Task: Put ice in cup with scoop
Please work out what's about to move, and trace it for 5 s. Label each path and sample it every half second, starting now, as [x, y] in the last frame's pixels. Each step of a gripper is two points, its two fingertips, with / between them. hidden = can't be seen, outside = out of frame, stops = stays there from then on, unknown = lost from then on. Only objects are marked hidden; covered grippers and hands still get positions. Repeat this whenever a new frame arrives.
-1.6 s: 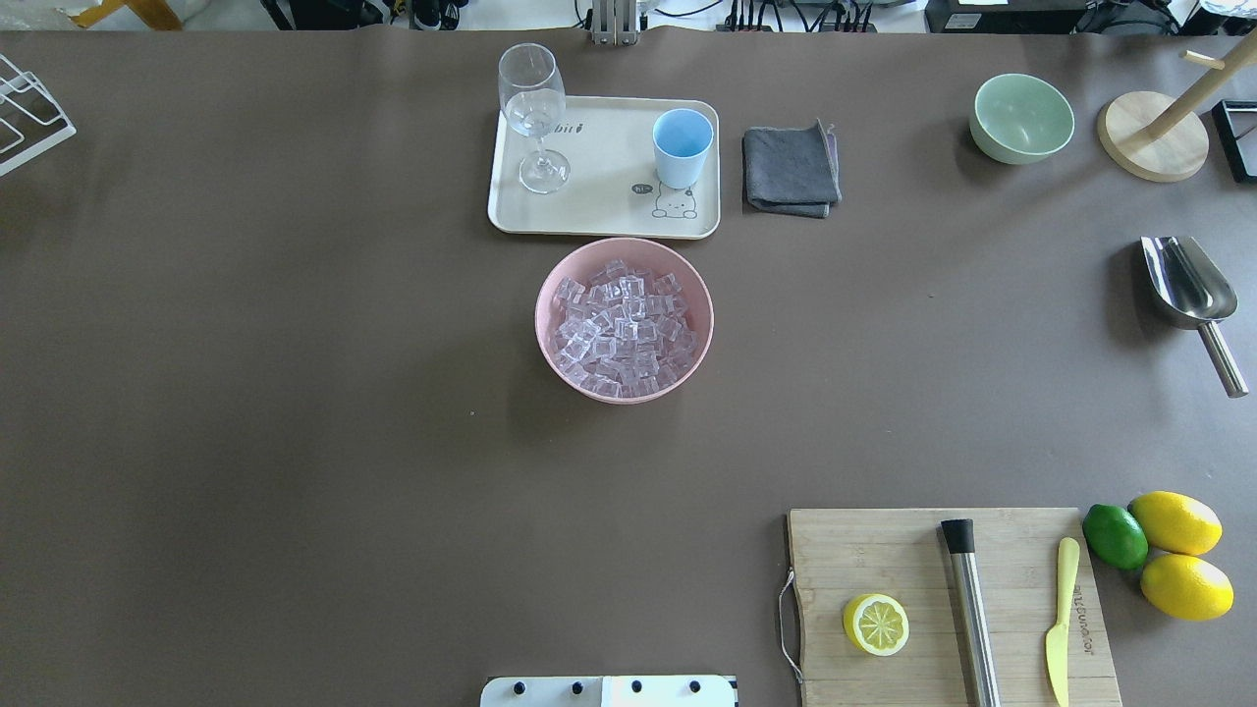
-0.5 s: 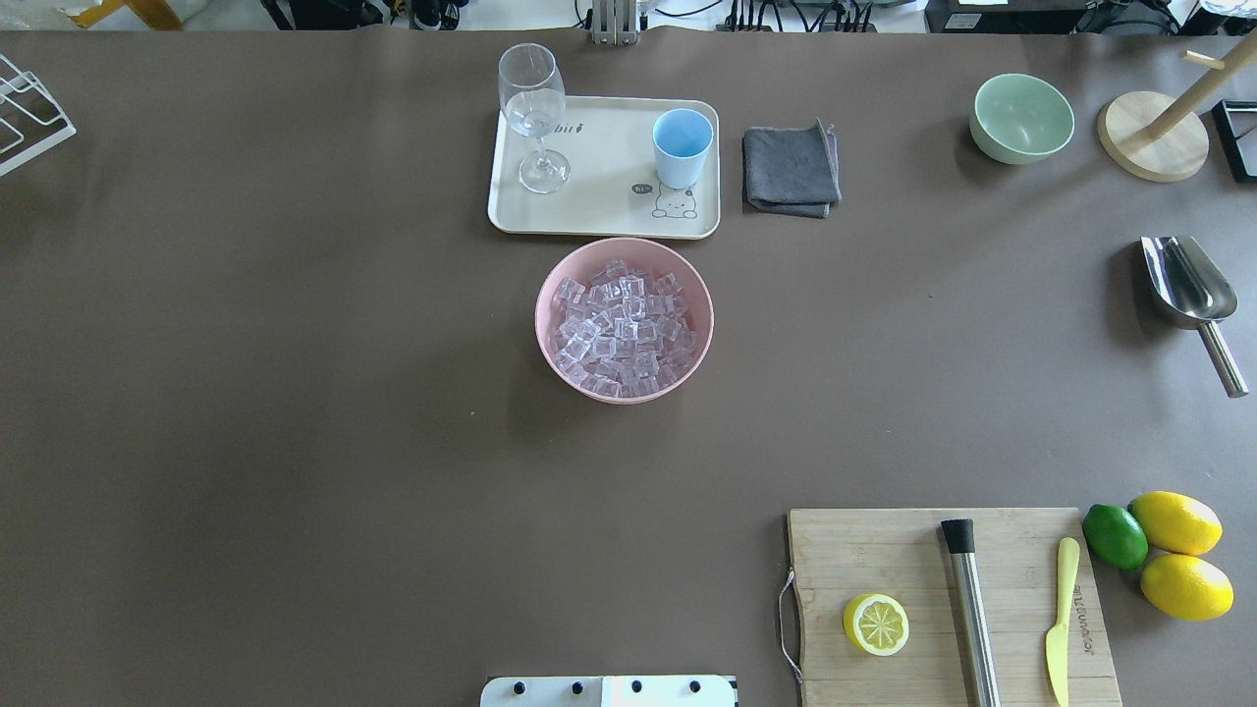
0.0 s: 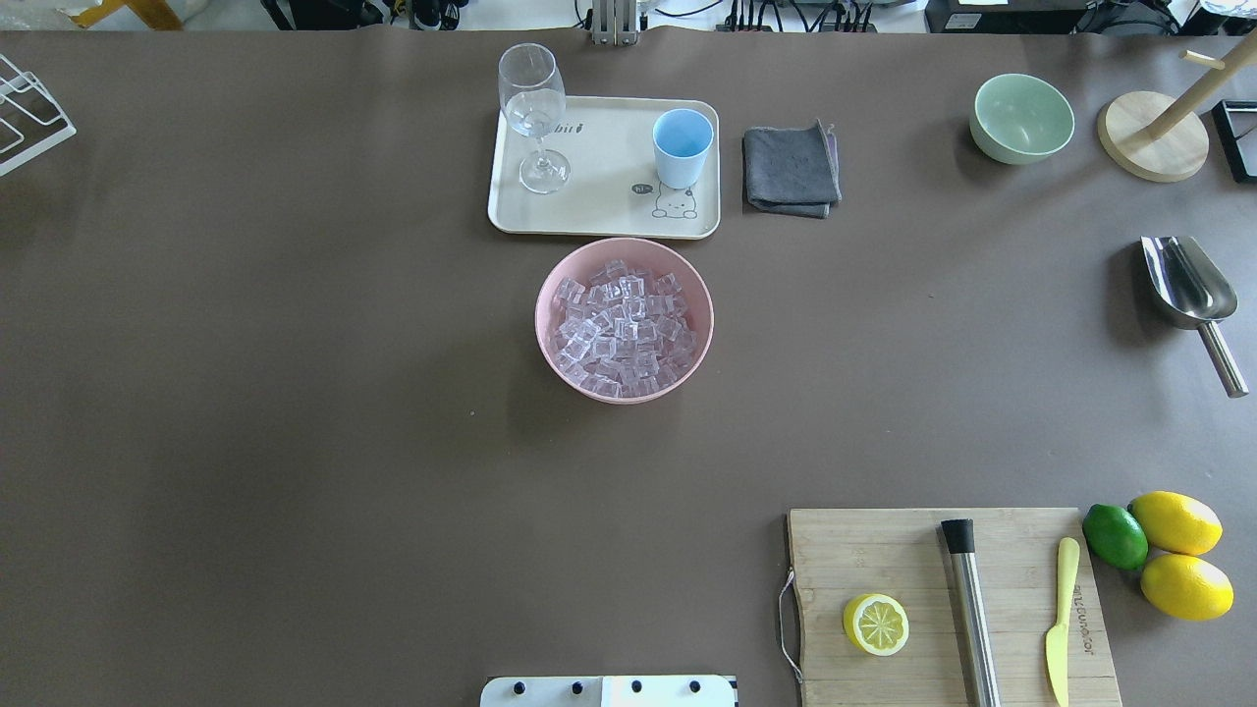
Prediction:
metal scoop: [1192, 300] [1192, 300] [1192, 300] [1192, 300] [1192, 300] [1190, 300] [1181, 297] [1131, 272] [1067, 238] [1041, 226] [934, 245]
robot's left gripper: outside outside/[15, 253] [121, 206]/[140, 272] [294, 244]/[293, 311] [392, 259]/[387, 325] [451, 255]/[446, 317] [481, 269]/[477, 329] [481, 283]/[478, 343] [507, 304]/[505, 367] [542, 327]/[540, 392] [548, 320]/[547, 385]
robot's right gripper: outside outside [1243, 345]/outside [1207, 352]/outside [1184, 365]/[1250, 371] [1180, 375]/[1225, 379] [1189, 377]/[1205, 377] [1167, 350]/[1182, 346] [1106, 314]/[1118, 305] [1094, 319]/[1107, 309] [1013, 312]/[1021, 296]

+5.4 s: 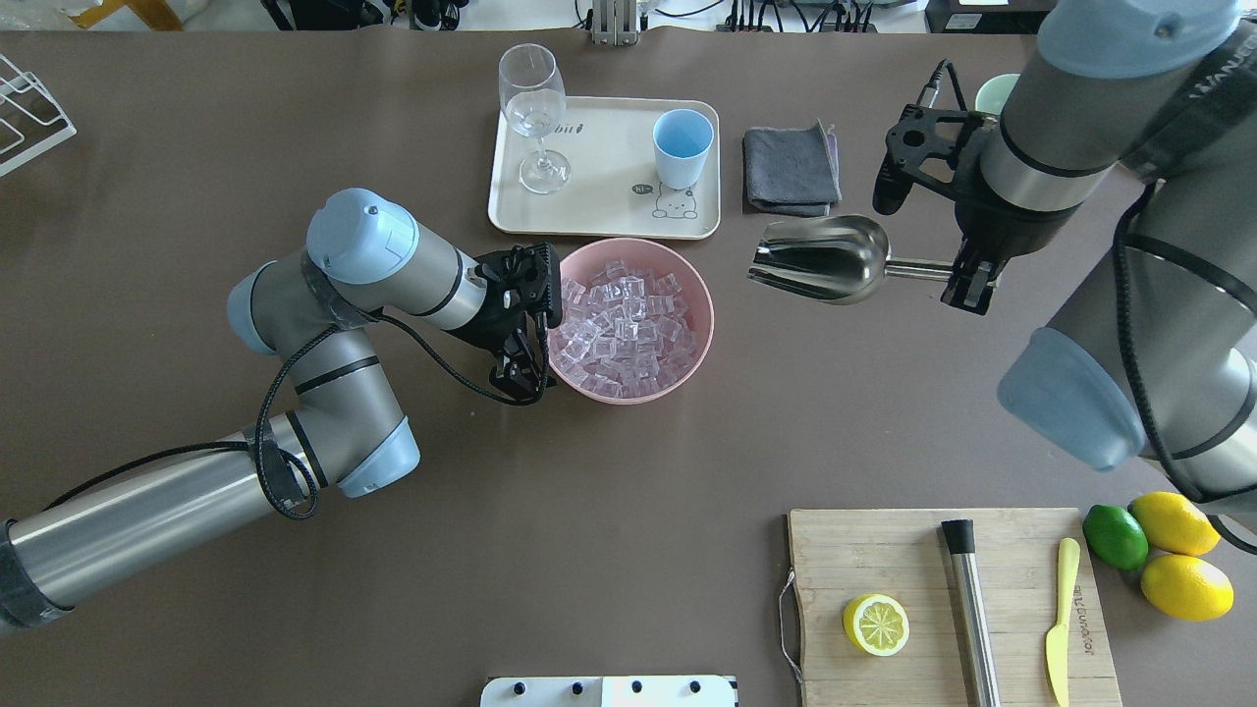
metal scoop: [845, 261] [792, 267] hidden [727, 310] [736, 309] [732, 308] [719, 313] [707, 329] [705, 329] [708, 318] [710, 306]
small heap of clear ice cubes: [642, 330] [642, 330] hidden hidden hidden hidden hidden [632, 330] [638, 321] [647, 308] [650, 293]
clear ice cube: [575, 359] [575, 359] hidden hidden hidden hidden hidden [564, 340] [559, 354] [551, 374] [548, 383]
pair of clear ice cubes: [623, 304] [623, 304] hidden hidden hidden hidden hidden [611, 300] [615, 294] [622, 285] [625, 270]
robot's right gripper: [950, 302]/[955, 284] [890, 291]/[895, 272] [803, 290]/[807, 270] [766, 305]/[768, 285] [800, 302]/[801, 282] [791, 303]/[792, 283] [769, 310]/[771, 292] [797, 336]/[799, 317] [787, 351]/[790, 334] [789, 354]/[793, 338] [804, 341]/[809, 325]

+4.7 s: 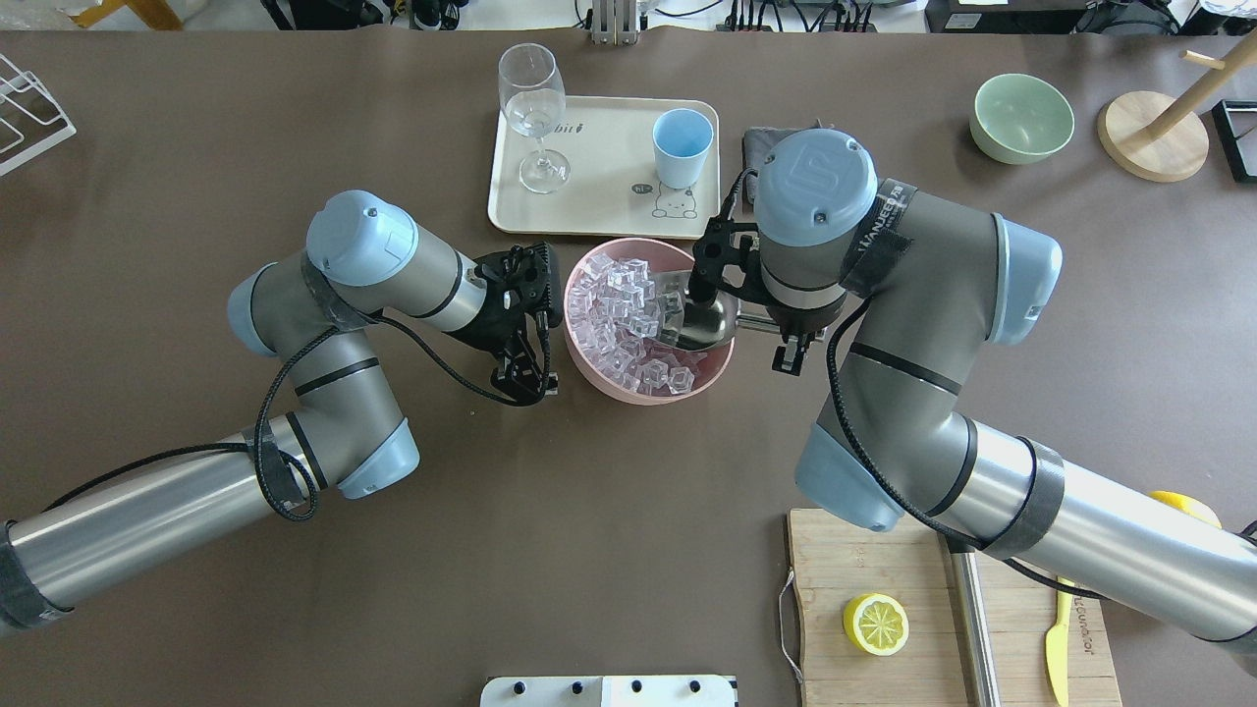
metal scoop: [709, 314] [711, 300] [713, 286] [728, 249] [745, 209] [756, 170] [766, 130] [769, 129] [778, 131] [842, 157] [1117, 187]
pink bowl of ice: [650, 320] [647, 319] [644, 318] [637, 322] [628, 327] stops
small heap of clear ice cubes: [650, 302] [650, 286] [650, 269] [671, 230] [693, 190] [708, 156] [721, 124] [699, 135] [680, 145] stops
pair of clear ice cubes: [625, 281] [626, 263] [626, 245] [631, 243] stops
robot's left gripper: [546, 322]/[549, 386] [545, 322]/[549, 386] [545, 322]/[548, 386] [545, 322]/[548, 386] [545, 322]/[548, 386] [537, 319]/[540, 383] [528, 303]/[532, 367] [503, 294]/[508, 357] [475, 277]/[482, 340] [398, 257]/[416, 319] [286, 228]/[325, 277]
robot's right gripper: [797, 349]/[802, 332] [807, 338]/[813, 323] [788, 335]/[795, 321] [819, 286]/[828, 273] [845, 224]/[856, 214] [830, 190]/[841, 179] [837, 174]/[847, 162] [854, 160]/[863, 147] [877, 173]/[886, 159] [1015, 215]/[1028, 203] [1151, 275]/[1170, 271]

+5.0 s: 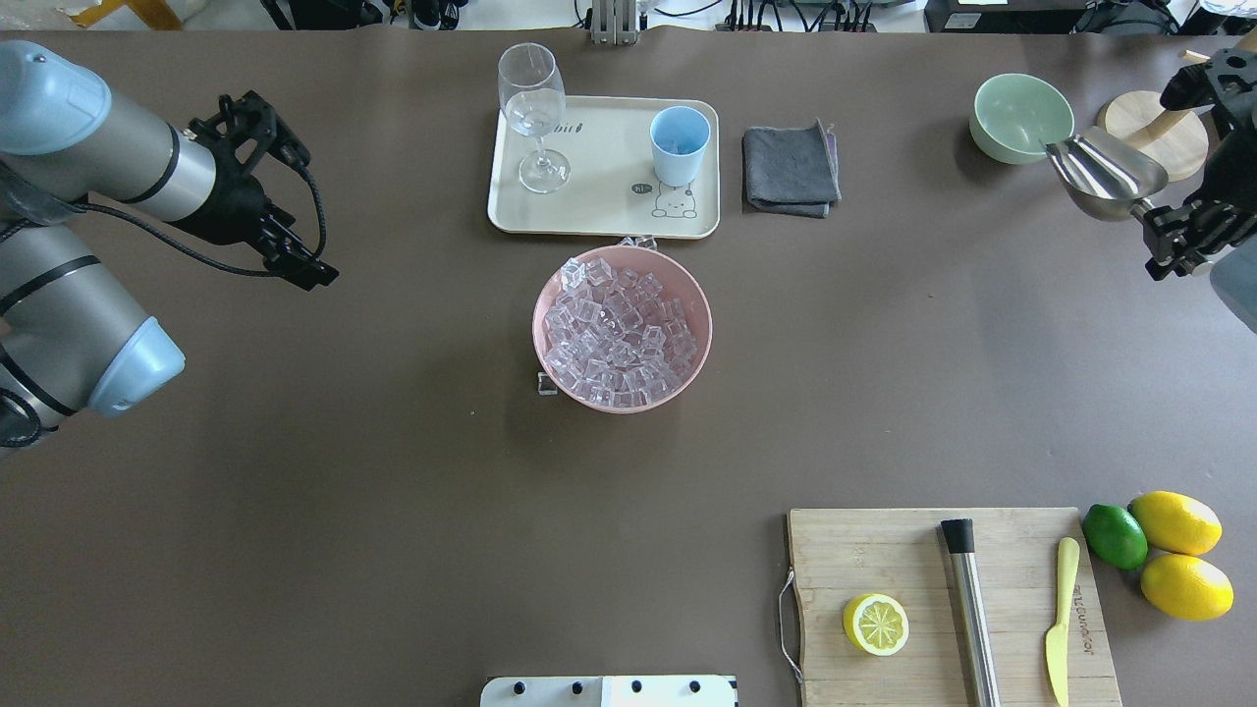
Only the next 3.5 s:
metal scoop: [1114, 185] [1165, 228] [1208, 264] [1205, 275] [1186, 302] stops
robot's left gripper: [295, 230]/[334, 280] [106, 200]/[165, 233] outside/[7, 219] outside outside outside outside outside
robot's right gripper: [1146, 272]/[1164, 267] [1195, 321]/[1214, 322] [1208, 350]/[1225, 351] [1196, 361]/[1243, 362] [1219, 356]/outside outside outside outside

